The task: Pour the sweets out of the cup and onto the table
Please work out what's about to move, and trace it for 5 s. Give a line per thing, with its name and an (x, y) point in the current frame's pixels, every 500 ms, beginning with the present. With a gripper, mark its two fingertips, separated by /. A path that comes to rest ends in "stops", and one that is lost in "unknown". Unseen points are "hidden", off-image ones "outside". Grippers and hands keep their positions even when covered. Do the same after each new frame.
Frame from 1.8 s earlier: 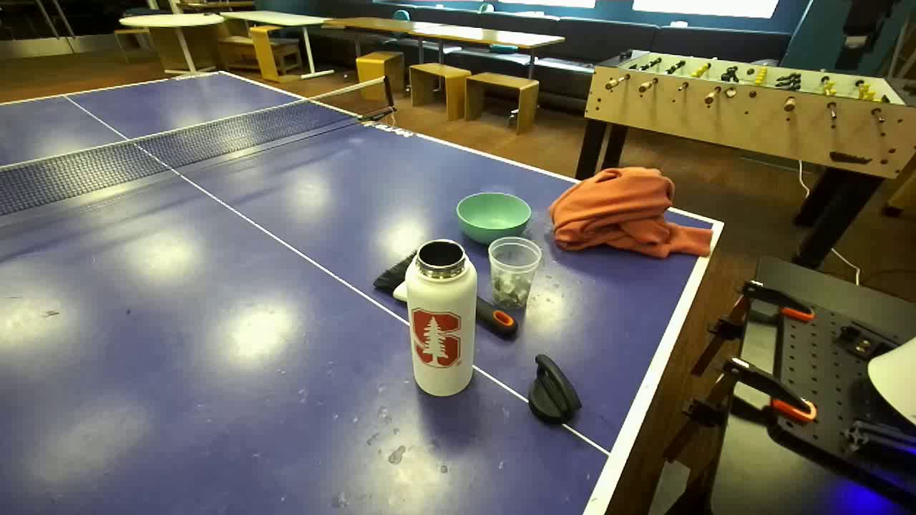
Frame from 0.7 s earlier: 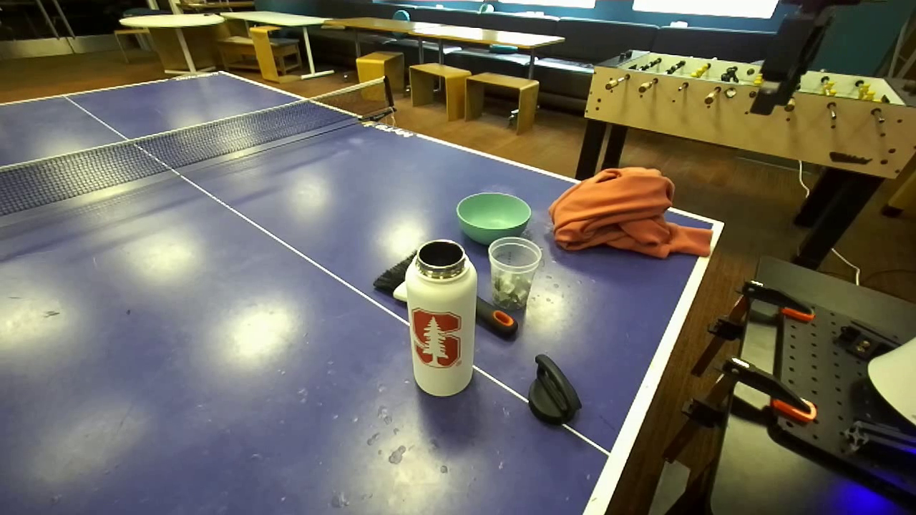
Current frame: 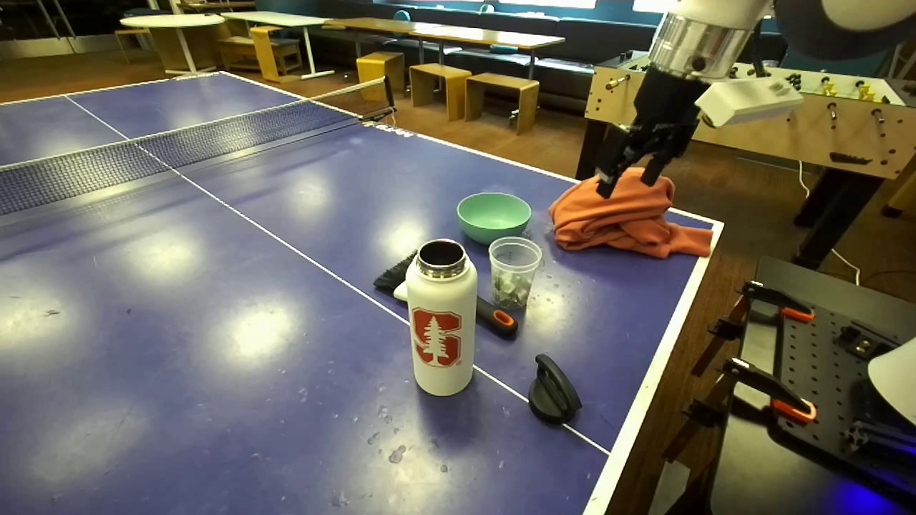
clear plastic cup: (514, 273) (514, 273) (514, 273) (514, 273) (514, 273) (514, 271) (515, 269) (553, 241) (590, 217) (621, 215) (653, 213)
wrapped sweets: (511, 289) (511, 289) (511, 289) (511, 289) (511, 289) (512, 287) (512, 285) (556, 253) (598, 226) (627, 222) (656, 218)
gripper: (643, 181)/(604, 193) (624, 201)/(584, 214) (613, 199)/(571, 209) (586, 220)/(545, 229) (566, 237)/(526, 244) (549, 249)/(531, 253) (535, 251)/(533, 251) (552, 222)/(550, 223) (607, 191)/(605, 193) (633, 186)/(631, 188) (644, 193)/(643, 195)

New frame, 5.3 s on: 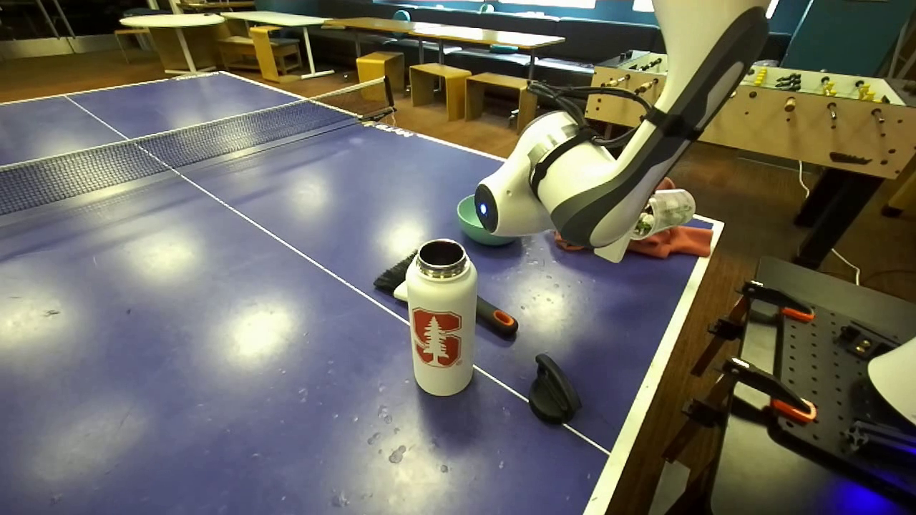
clear plastic cup: (661, 213) (668, 205) (672, 199) (674, 195) (667, 180) (663, 162) (646, 149) (581, 168) (507, 199) (453, 207) (471, 213)
wrapped sweets: (655, 219) (648, 220) (624, 241) (585, 282) stops
gripper: (649, 193)/(648, 196) (654, 187)/(653, 189) (653, 185)/(653, 187) (652, 182)/(652, 184) (644, 170)/(644, 172) (649, 141)/(648, 143) (647, 118)/(645, 121) (589, 141)/(587, 143) (520, 181)/(518, 182) (474, 194)/(472, 194) (485, 201)/(483, 200)

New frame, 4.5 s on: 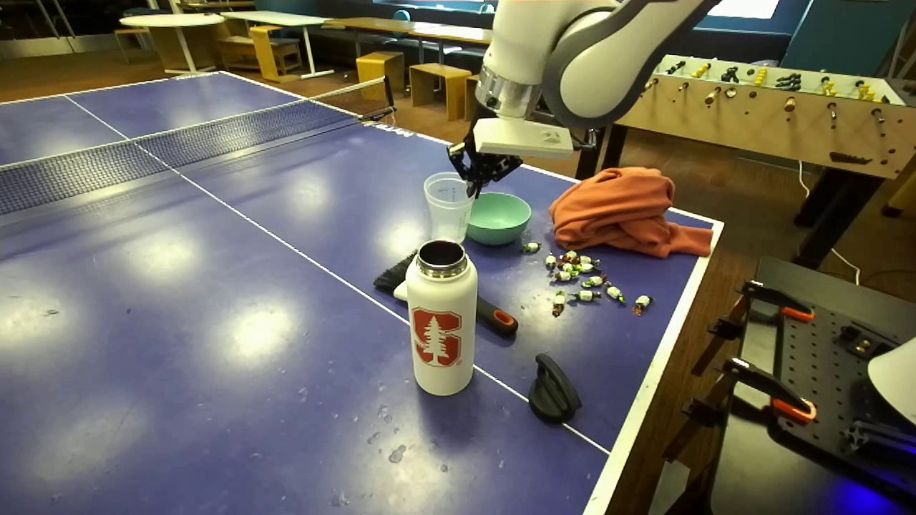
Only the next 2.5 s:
clear plastic cup: (449, 207) (473, 214) (497, 220) (498, 235) (500, 250) (501, 262)
gripper: (472, 194)/(470, 194) (487, 202)/(485, 201) (519, 206)/(517, 206) (528, 225)/(526, 225) (528, 237)/(526, 238) (536, 226)/(510, 227)

